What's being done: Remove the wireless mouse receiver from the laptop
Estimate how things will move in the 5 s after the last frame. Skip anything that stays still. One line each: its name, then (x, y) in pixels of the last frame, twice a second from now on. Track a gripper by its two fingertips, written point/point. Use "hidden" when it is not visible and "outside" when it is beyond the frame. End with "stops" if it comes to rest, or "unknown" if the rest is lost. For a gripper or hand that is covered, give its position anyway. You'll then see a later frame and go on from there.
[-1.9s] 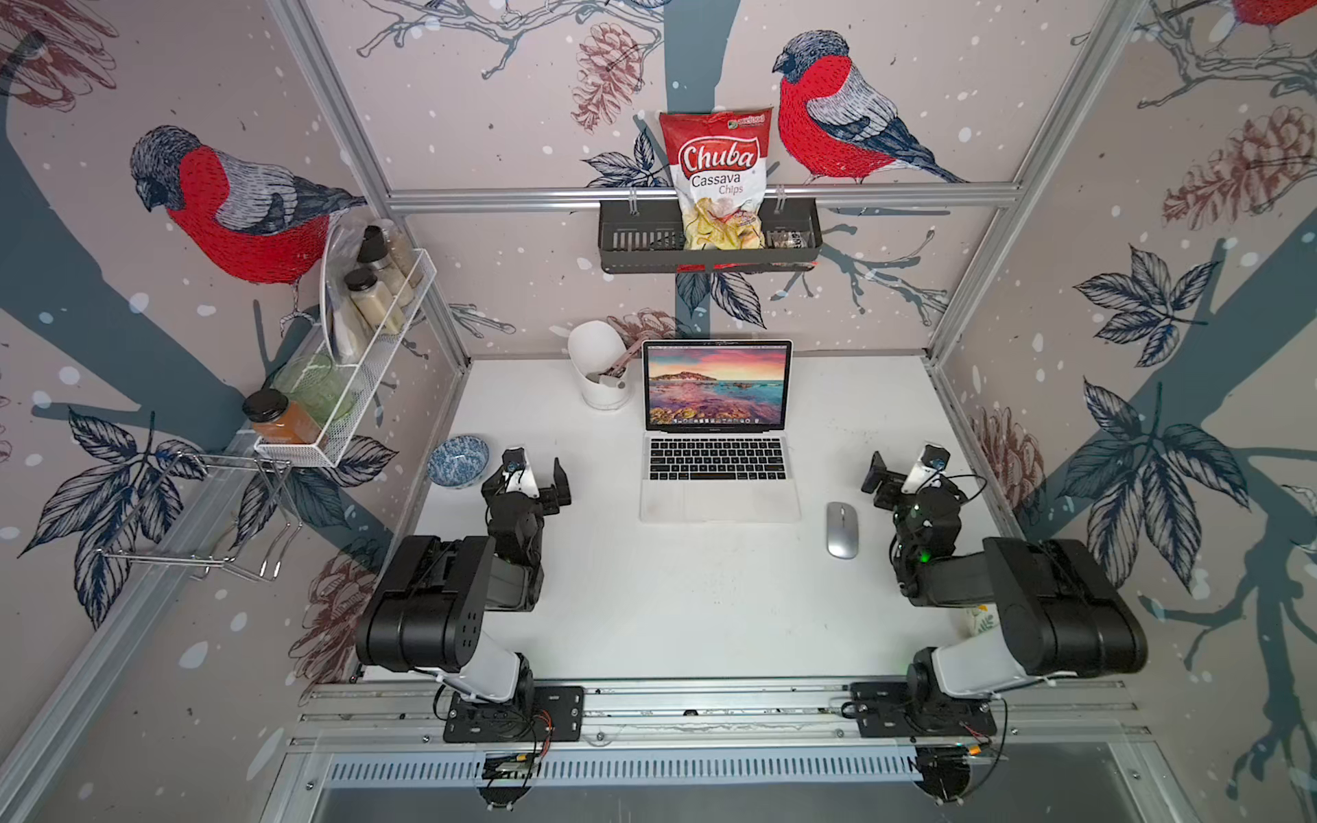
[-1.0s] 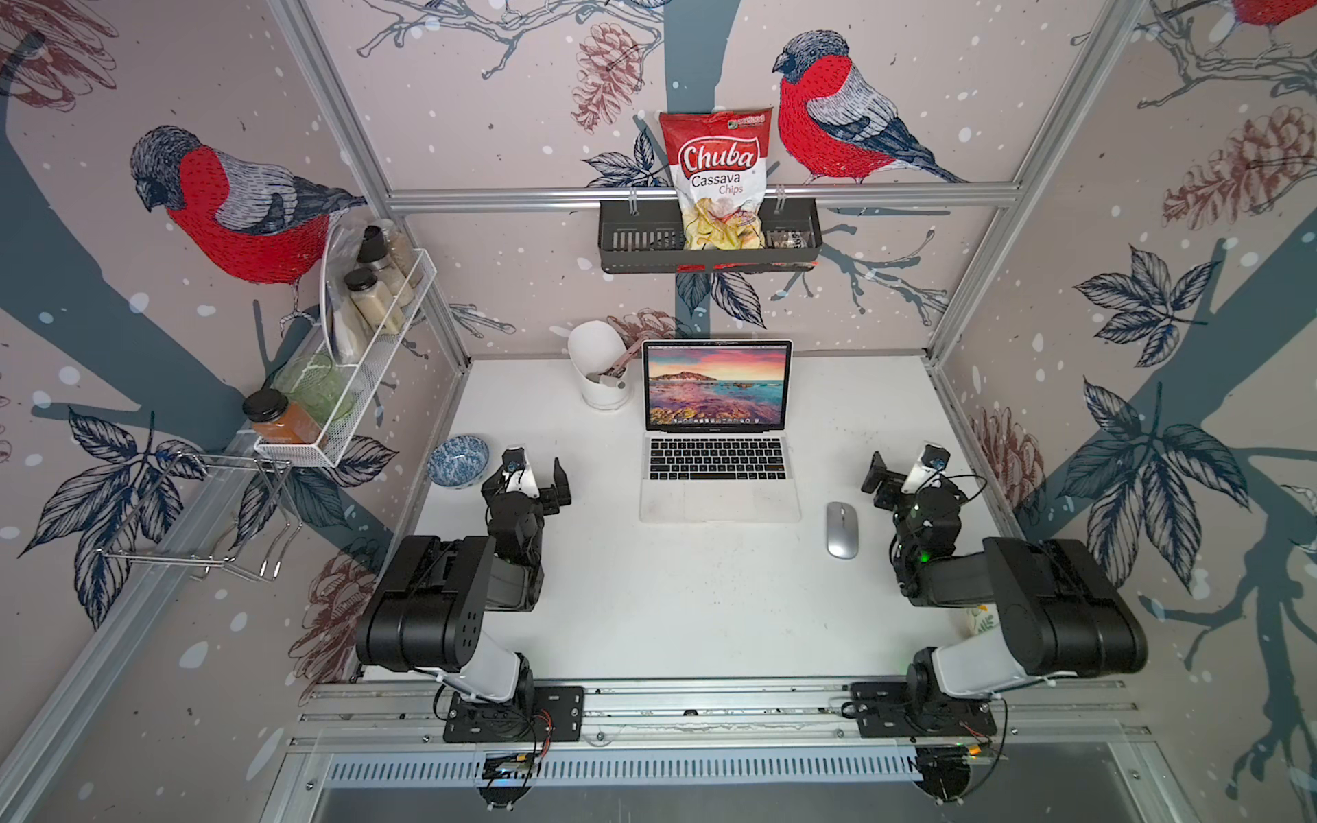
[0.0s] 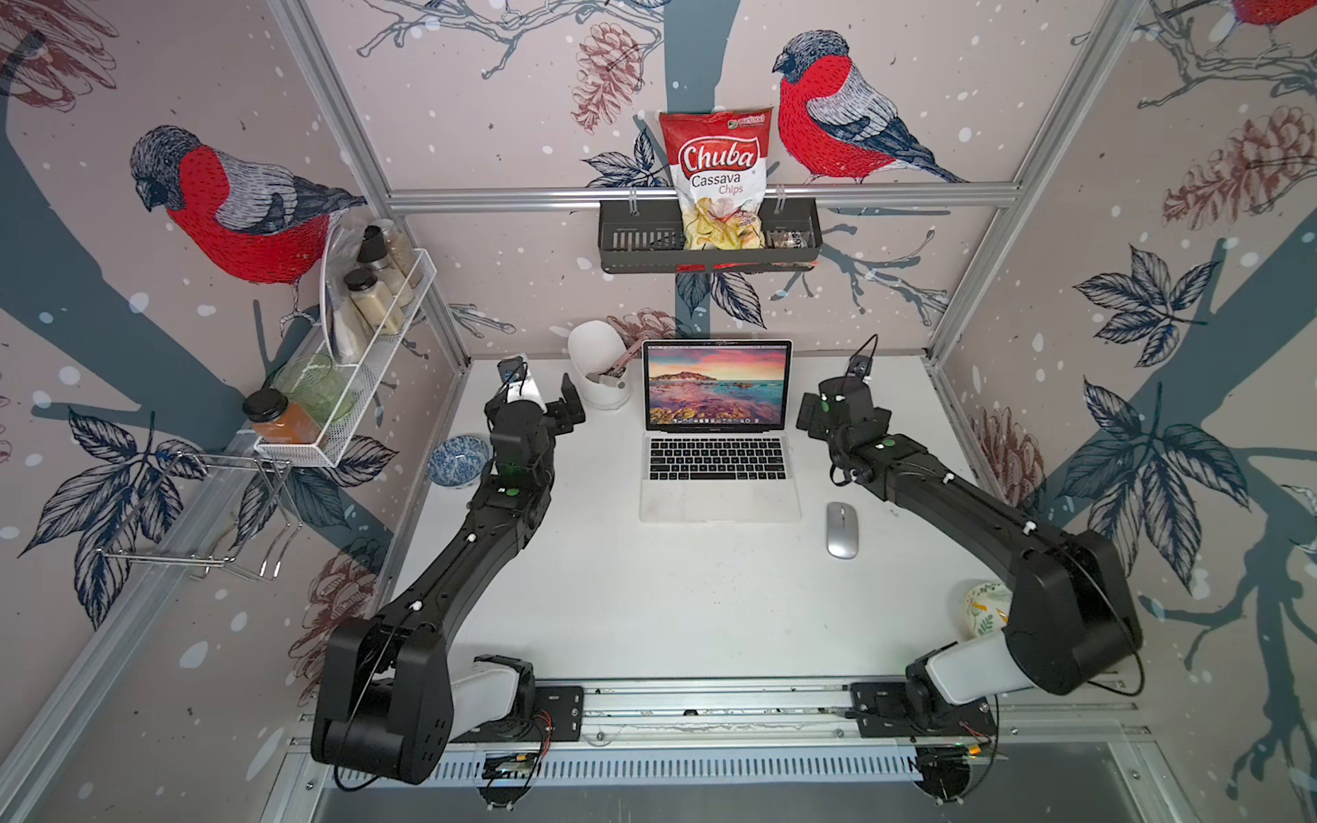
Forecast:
silver wireless mouse: (842, 529) (842, 529) (842, 529) (842, 529) (842, 529) (842, 529) (842, 529) hidden hidden (772, 493) (753, 485)
robot's left gripper: (513, 387)/(565, 376) (554, 445)/(605, 436) (557, 469)/(606, 460) (560, 472)/(608, 465) (561, 479)/(610, 473) (566, 483)/(613, 478) (568, 485)/(615, 480) (573, 485)/(620, 480) (613, 456)/(659, 451) (666, 476)/(701, 469) (707, 479)/(731, 466)
robot's right gripper: (815, 400)/(868, 412) (826, 507)/(875, 527) (822, 529)/(872, 545) (812, 529)/(859, 538) (807, 540)/(853, 549) (814, 543)/(854, 555) (820, 545)/(855, 556) (818, 537)/(839, 543) (784, 536)/(811, 534) (765, 515)/(790, 507) (745, 503)/(769, 493)

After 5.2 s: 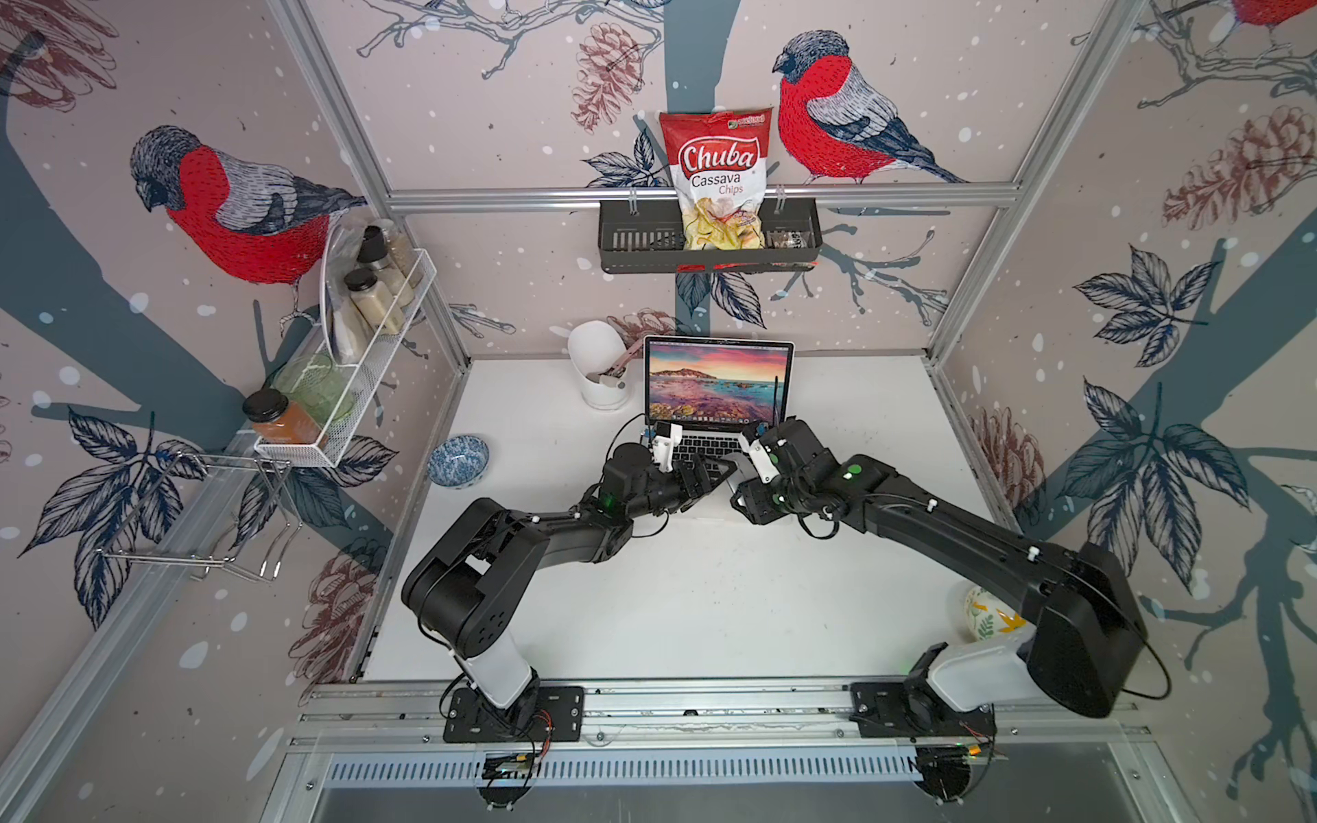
silver wireless mouse: (745, 481) (737, 477) (730, 471) (727, 461) (726, 470) (726, 484) (724, 488) (724, 490) (724, 492) (723, 495) (719, 537)
robot's left gripper: (717, 481)/(735, 466) (729, 475)/(737, 469) (730, 473)/(736, 469) (726, 455)/(734, 451) (718, 476)/(728, 472) (721, 471)/(731, 467) (719, 479)/(729, 474) (723, 485)/(732, 480) (723, 481)/(732, 475) (688, 457)/(729, 445) (594, 427)/(647, 417)
robot's right gripper: (737, 500)/(761, 491) (726, 497)/(750, 487) (725, 498)/(749, 488) (724, 530)/(761, 502) (729, 513)/(766, 489) (715, 530)/(747, 502) (722, 517)/(751, 496) (724, 510)/(745, 496) (740, 501)/(746, 498) (737, 506)/(744, 501) (735, 551)/(740, 546)

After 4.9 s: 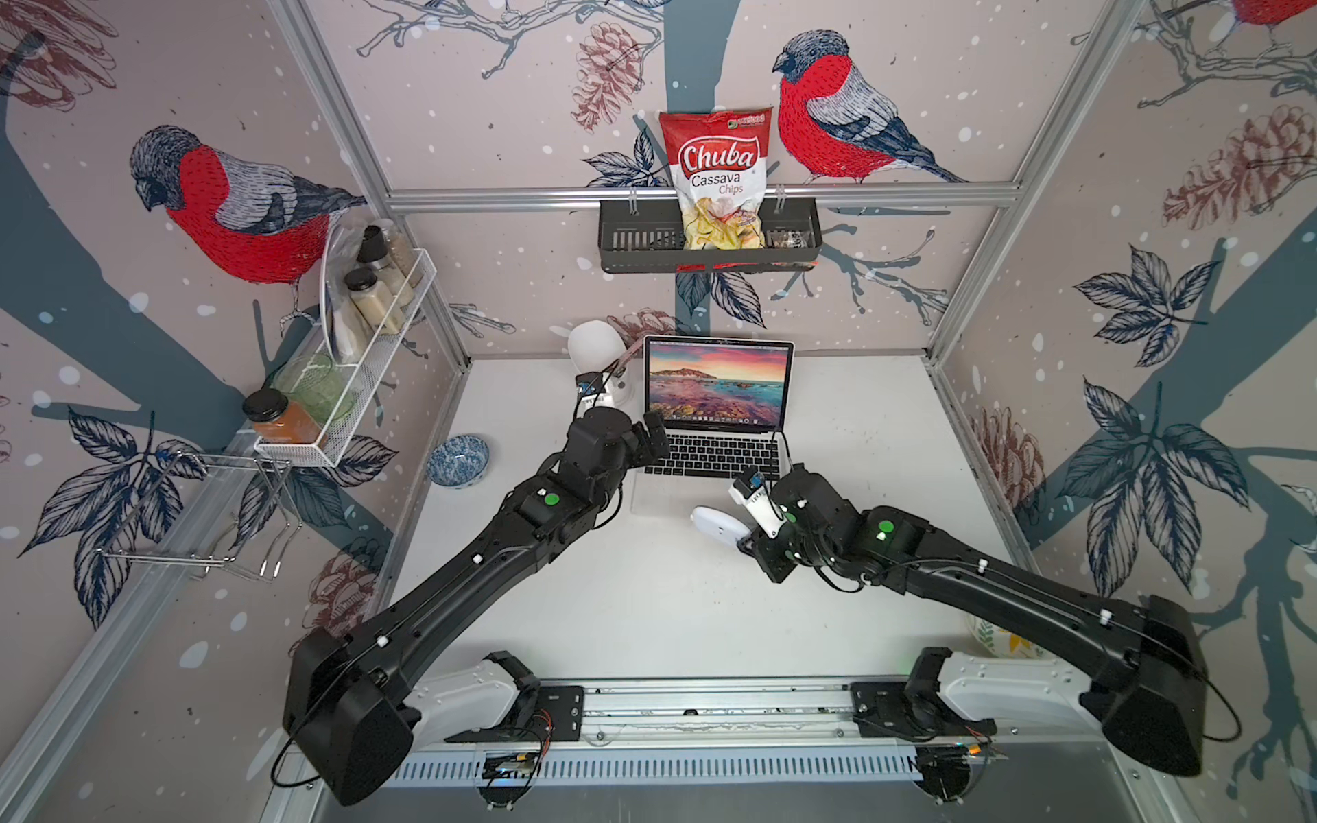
silver wireless mouse: (722, 527) (708, 577) (708, 600) stops
robot's left gripper: (608, 423)/(660, 413) (580, 443)/(633, 434) (577, 446)/(631, 438) (578, 448)/(632, 440) (587, 455)/(640, 449) (597, 456)/(640, 445) (618, 453)/(651, 442) (628, 467)/(660, 457) stops
robot's right gripper: (743, 543)/(748, 538) (723, 605)/(726, 603) (735, 618)/(739, 618) (737, 615)/(749, 616) (731, 605)/(764, 607) (792, 502)/(832, 510) (806, 454)/(827, 462) (776, 453)/(796, 460) (762, 451)/(782, 457) stops

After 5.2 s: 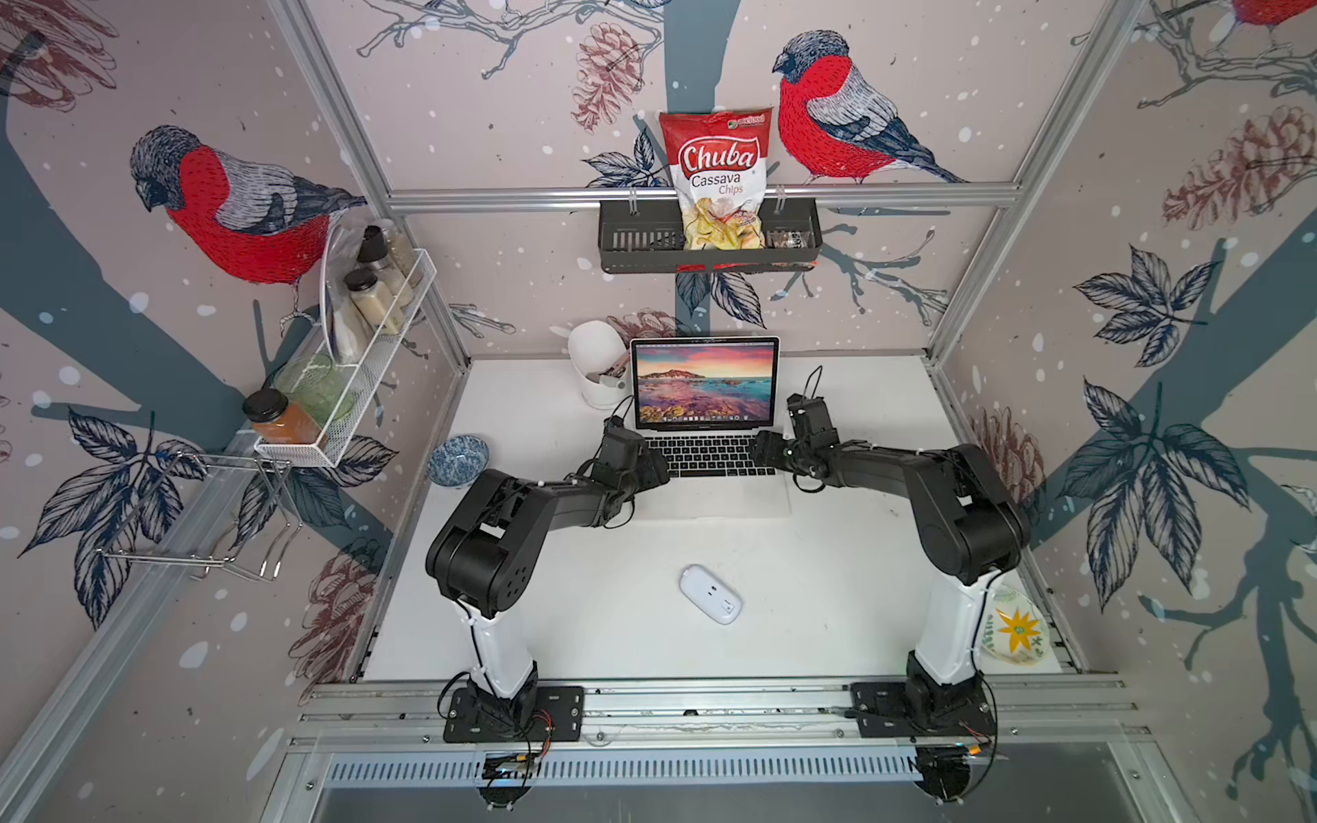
robot's left gripper: (635, 471)/(666, 461) (630, 473)/(664, 463) (609, 453)/(647, 442) (607, 466)/(645, 453) (618, 477)/(655, 464) (614, 486)/(652, 474) (608, 501)/(647, 489) stops
robot's right gripper: (751, 451)/(780, 458) (754, 452)/(785, 459) (796, 417)/(832, 414) (805, 450)/(816, 420) (793, 456)/(794, 431) (782, 463)/(781, 440) (780, 464)/(778, 445) (779, 466)/(777, 448) stops

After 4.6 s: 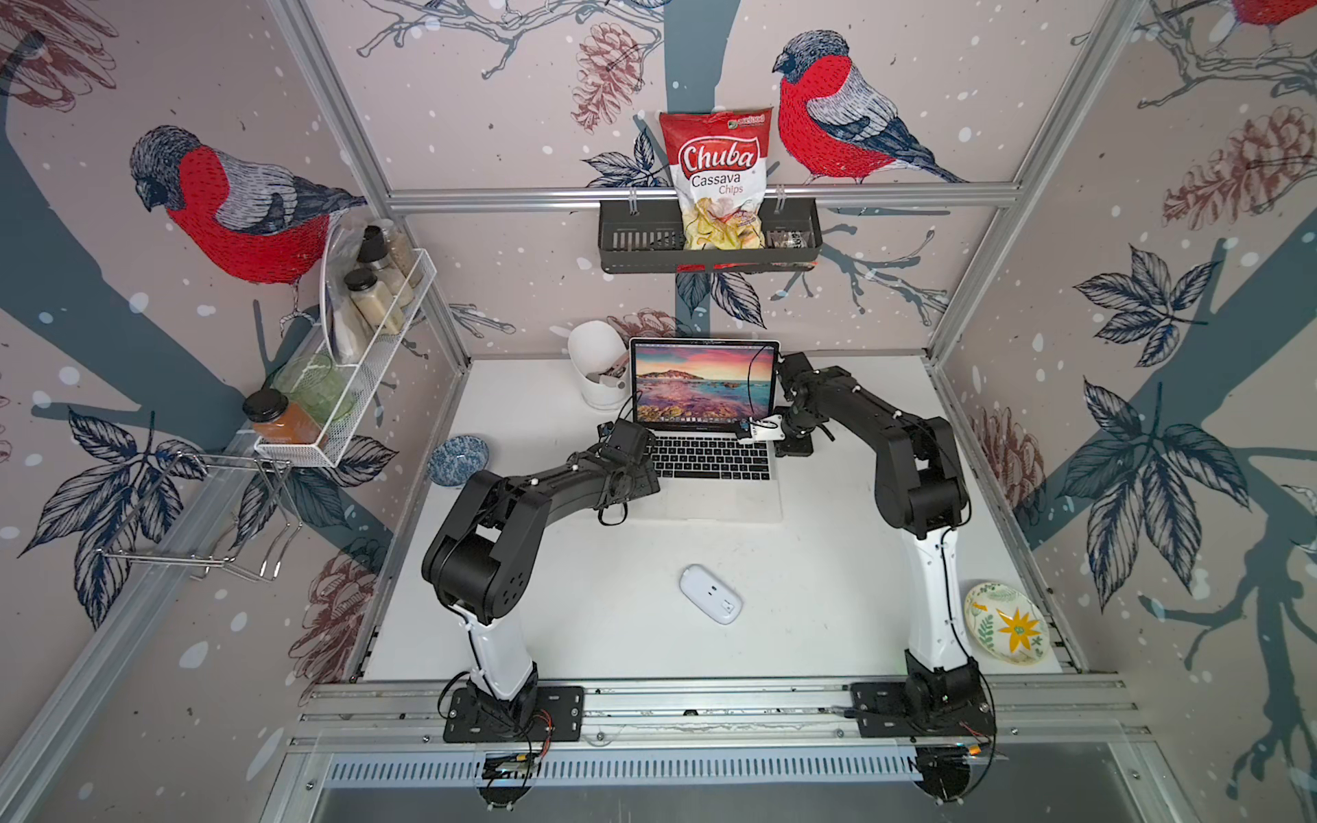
robot's left gripper: (611, 495)/(648, 484) (610, 496)/(648, 488) (612, 491)/(651, 484) (613, 489)/(651, 483) (613, 487)/(651, 480) (619, 487)/(659, 483) (604, 487)/(648, 484) (585, 483)/(633, 472) (596, 490)/(643, 482) stops
robot's right gripper: (778, 460)/(778, 458) (779, 461)/(778, 458) (780, 461)/(779, 458) (780, 452)/(780, 449) (809, 430)/(809, 427) (819, 444)/(820, 442) (791, 450)/(792, 447) (738, 533)/(740, 530) (735, 598)/(738, 594) (729, 617)/(731, 614) (734, 614)/(736, 611)

